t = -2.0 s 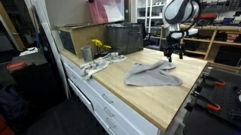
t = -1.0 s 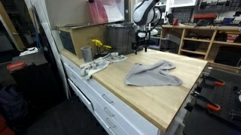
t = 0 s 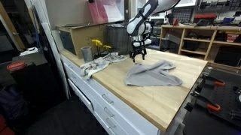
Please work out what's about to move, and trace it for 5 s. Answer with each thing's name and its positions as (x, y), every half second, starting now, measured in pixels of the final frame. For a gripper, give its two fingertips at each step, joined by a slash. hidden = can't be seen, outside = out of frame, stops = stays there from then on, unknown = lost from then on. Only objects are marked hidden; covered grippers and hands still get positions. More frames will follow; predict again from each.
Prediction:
gripper: (143, 60)/(134, 62) (142, 65)/(136, 66) (138, 65)/(138, 65) (141, 67)/(137, 68) (138, 68)/(138, 68) (138, 67)/(138, 67) (134, 54)/(132, 54) (134, 49)/(128, 50) (146, 55)/(137, 57) (160, 66)/(149, 67) (168, 71)/(159, 72)

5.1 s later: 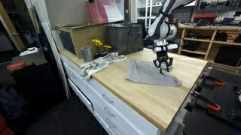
grey towel: (151, 73) (152, 73) (153, 74) (154, 74) (155, 74) (156, 74) (157, 74) (158, 75) (163, 74) stops
gripper: (168, 72)/(161, 73) (166, 72)/(166, 73) (176, 76)/(176, 76) (182, 78)/(179, 78) (185, 65)/(174, 69) (181, 60)/(169, 63) (177, 68)/(165, 69) (178, 72)/(170, 72) (179, 69)/(178, 69) (182, 57)/(176, 60) (165, 46)/(155, 49)

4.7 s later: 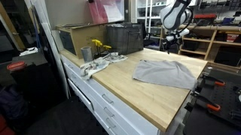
grey towel: (164, 74) (164, 74) (164, 74) (164, 74) (164, 74) (164, 74) (164, 74) (164, 74) (165, 74) (159, 74) (152, 74)
gripper: (178, 50)/(169, 53) (151, 47)/(142, 50) (141, 57)/(134, 61) (140, 62)/(133, 66) (142, 66)/(135, 69) (138, 67)/(136, 68) (132, 62)/(132, 62) (138, 66)/(134, 68) (139, 69)/(138, 70) (134, 68)/(133, 68) (123, 60)/(121, 61)

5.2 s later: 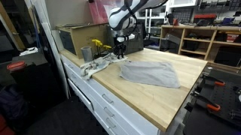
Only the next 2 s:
gripper: (122, 58)/(119, 59) (131, 48)/(123, 52) (143, 38)/(136, 42) (153, 28)/(146, 32) (161, 19)/(154, 23)

